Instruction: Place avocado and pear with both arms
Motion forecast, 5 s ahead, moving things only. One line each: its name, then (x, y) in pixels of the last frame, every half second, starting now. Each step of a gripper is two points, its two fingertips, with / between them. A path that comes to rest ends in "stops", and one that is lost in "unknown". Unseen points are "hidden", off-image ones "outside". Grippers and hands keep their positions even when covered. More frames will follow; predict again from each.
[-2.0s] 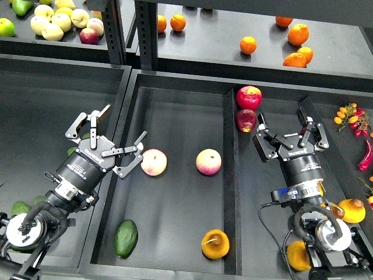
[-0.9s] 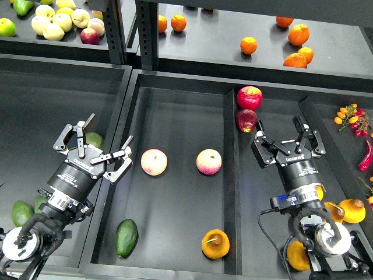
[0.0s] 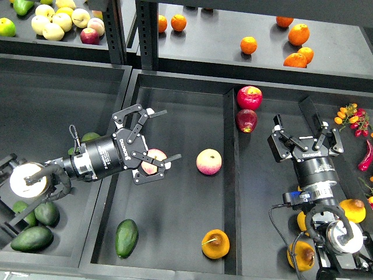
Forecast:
robot's left gripper: (163, 114)/(179, 154) (195, 150)/(184, 188) (181, 211)/(151, 230) (168, 247)/(134, 250) (155, 243)/(121, 244) (146, 236)/(113, 236) (140, 234)/(108, 236) (136, 231)/(103, 235) (132, 234)/(101, 239) (132, 235)/(102, 240) (129, 236)/(107, 239)
robot's right gripper: (305, 120)/(271, 122) (319, 119)/(284, 119) (331, 117)/(296, 116) (341, 118)/(306, 115) stops

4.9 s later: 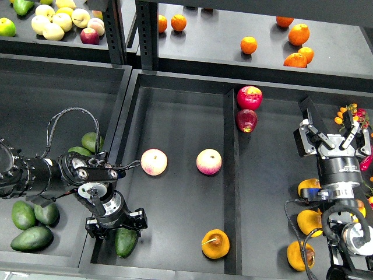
dark green avocado: (126, 238) (127, 238) (128, 238) (131, 237) (138, 227) (134, 177) (99, 178) (64, 180) (53, 184) (60, 194) (61, 196)
robot's left gripper: (130, 235)/(106, 239) (131, 237)/(109, 242) (128, 239)/(110, 243) (128, 236)/(119, 238) (145, 210)/(137, 213) (137, 172)/(128, 176) (81, 151)/(73, 155) (49, 175)/(39, 180) (55, 193)/(44, 198) (64, 193)/(48, 202) (66, 191)/(43, 203)

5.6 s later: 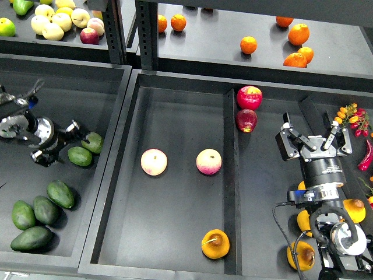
yellow-orange pear: (215, 244) (215, 244) (215, 244) (215, 244) (215, 244) (215, 244) (215, 244) (215, 242) (214, 236) (212, 230) (228, 225)
robot's left gripper: (81, 146)/(57, 164) (103, 91)/(99, 123) (107, 104)/(129, 134) (97, 89)/(129, 115) (92, 111)/(124, 136) (94, 112)/(125, 137) (96, 113)/(127, 138) (95, 113)/(127, 138) (95, 114)/(127, 139) stops
robot's right gripper: (323, 117)/(288, 117) (299, 125)/(266, 127) (259, 160)/(235, 182) (243, 198)/(233, 231) (241, 219)/(238, 254) (232, 227)/(230, 261) (224, 225)/(221, 258) (218, 229)/(216, 254) (216, 228)/(214, 240) (212, 211)/(209, 221) (258, 186)/(254, 195)

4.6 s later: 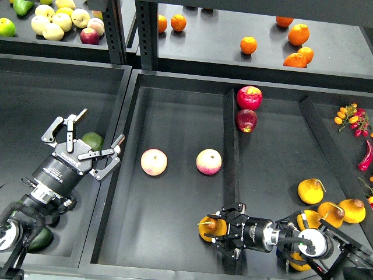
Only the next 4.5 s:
yellow-orange pear: (212, 229) (234, 225) (267, 225) (276, 234) (276, 250) (266, 250) stops
robot's left gripper: (95, 114)/(127, 139) (98, 115)/(130, 141) (100, 116)/(131, 142) (100, 116)/(131, 142) (100, 117)/(131, 143) (100, 117)/(131, 143) (100, 117)/(131, 143) (101, 118)/(132, 144) (100, 121)/(131, 147) (104, 143)/(132, 165)
robot's right gripper: (212, 203)/(209, 213) (268, 190)/(264, 199) (281, 225)/(278, 235) (283, 235)/(279, 245) (281, 240)/(277, 251) (283, 236)/(275, 263) (279, 214)/(267, 245) (292, 118)/(266, 140) (286, 98)/(256, 108) (228, 152)/(203, 171)

